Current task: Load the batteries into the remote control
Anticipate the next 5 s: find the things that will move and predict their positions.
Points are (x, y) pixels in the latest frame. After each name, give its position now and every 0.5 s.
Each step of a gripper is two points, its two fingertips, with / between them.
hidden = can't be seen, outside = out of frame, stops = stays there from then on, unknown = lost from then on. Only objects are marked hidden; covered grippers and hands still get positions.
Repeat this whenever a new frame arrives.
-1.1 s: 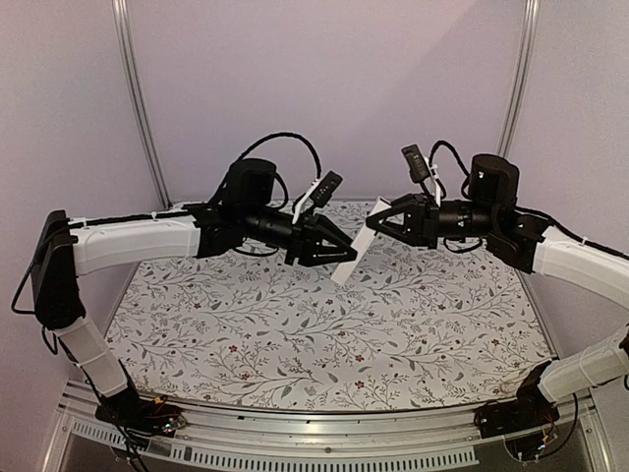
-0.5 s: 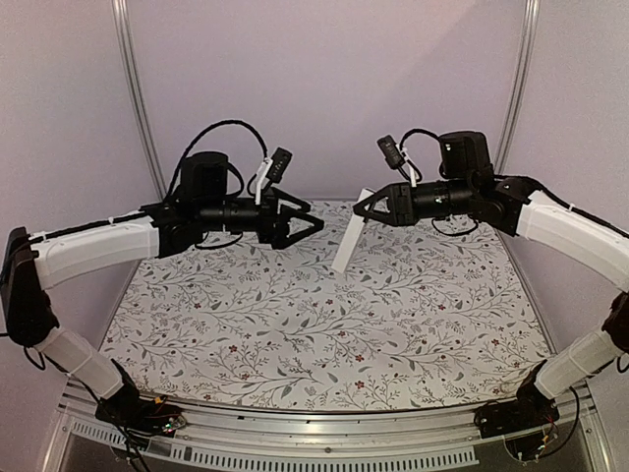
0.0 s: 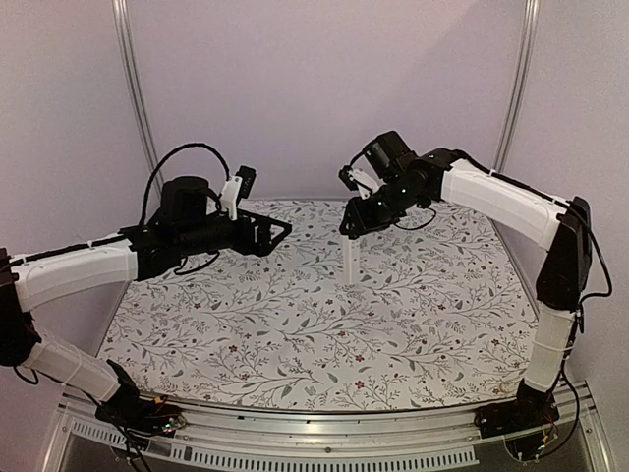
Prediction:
white remote control: (351, 254) (354, 288) (348, 290) (354, 307) (357, 311) (358, 312) (358, 312) (356, 313) (343, 322) (331, 322) (320, 325)
robot's left gripper: (261, 219)/(290, 228) (249, 229)/(279, 237) (248, 232)/(278, 240) (248, 235)/(277, 242) (249, 236)/(278, 244) (250, 237)/(279, 245) (252, 240)/(283, 247) (256, 240)/(288, 246) (257, 241)/(289, 246) (256, 241)/(288, 246) (260, 247)/(291, 251)
robot's right gripper: (342, 232)/(352, 230) (343, 270)/(353, 267) (336, 271)/(345, 269) (342, 295)/(352, 292) (342, 303)/(355, 299) (332, 304)/(361, 296) (376, 282)/(403, 272) (372, 312)/(397, 297) (351, 321)/(376, 306) (345, 341)/(369, 323) (324, 339)/(350, 323)

